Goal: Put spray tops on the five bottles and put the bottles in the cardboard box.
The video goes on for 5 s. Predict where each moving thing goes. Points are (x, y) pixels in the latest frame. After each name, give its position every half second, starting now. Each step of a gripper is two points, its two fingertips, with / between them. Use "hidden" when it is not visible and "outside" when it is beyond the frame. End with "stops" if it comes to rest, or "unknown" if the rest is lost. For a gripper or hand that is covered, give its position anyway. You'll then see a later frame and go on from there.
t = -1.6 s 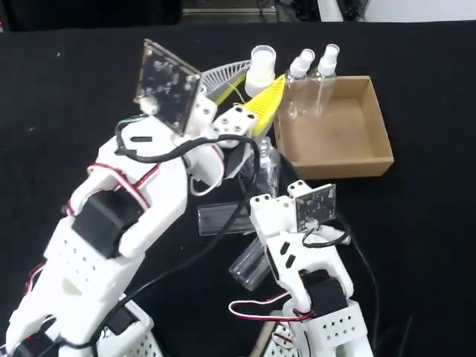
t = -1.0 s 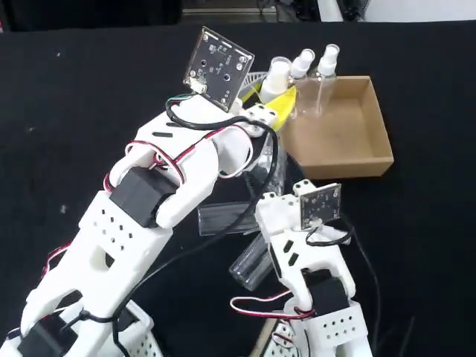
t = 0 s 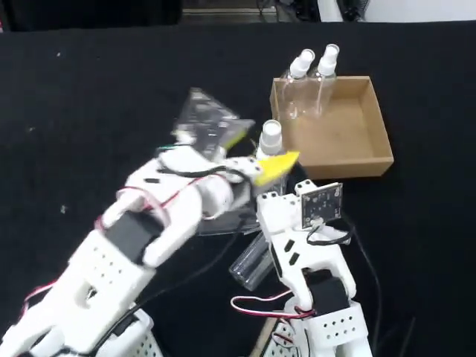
clear plastic bottle: (269, 174) (283, 173) (297, 172) (311, 171) (329, 166) (369, 168) (423, 168) (441, 160) (449, 166) (457, 178) (456, 187)
white spray top with tube: (270, 148) (285, 146) (301, 144) (316, 141) (332, 137) (374, 140) (432, 137) (451, 126) (461, 135) (472, 154) (473, 170)
left gripper: (254, 122)/(299, 152) (206, 133)/(243, 152) (157, 145)/(187, 151) (109, 156)/(131, 151) stops
right gripper: (251, 161)/(286, 152) (265, 158)/(301, 152) (278, 155)/(315, 152) (292, 152)/(329, 152) (309, 145)/(349, 147) (351, 144)/(394, 151) (406, 140)/(454, 154) (421, 133)/(470, 148) (434, 143)/(473, 160) (446, 156)/(475, 180) (449, 166)/(475, 191)

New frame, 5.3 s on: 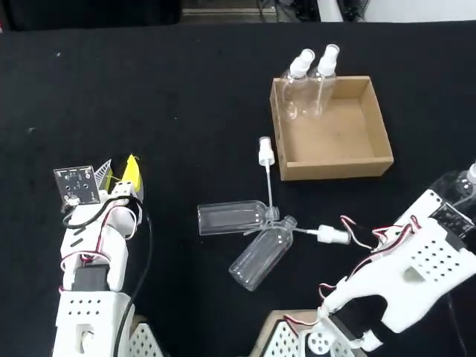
white spray top with tube: (473, 179) (474, 187) (474, 195) (475, 202) (475, 202) (475, 202) (475, 202) hidden hidden (475, 202) hidden
right gripper: (451, 172)/(475, 197) (450, 172)/(475, 205) (449, 173)/(475, 213) (448, 173)/(475, 222) (452, 172)/(475, 228) (452, 176)/(475, 231) (454, 178)/(475, 234) (469, 182)/(475, 244) (474, 195)/(475, 254) (475, 206)/(475, 266) (473, 190)/(475, 247)

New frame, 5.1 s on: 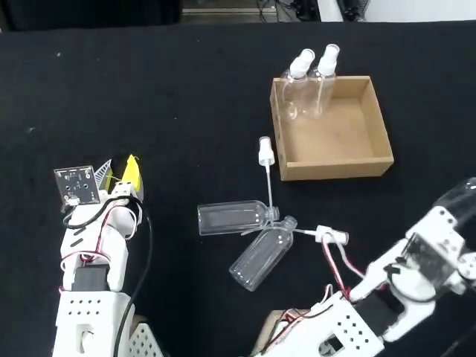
right gripper: (473, 186)/(475, 242) (460, 177)/(475, 220) (452, 171)/(475, 209) (449, 178)/(475, 215) (453, 176)/(475, 214) (456, 174)/(475, 213) (455, 174)/(475, 214) (455, 174)/(475, 214) (455, 176)/(475, 212) (457, 178)/(475, 205) (460, 173)/(475, 197)

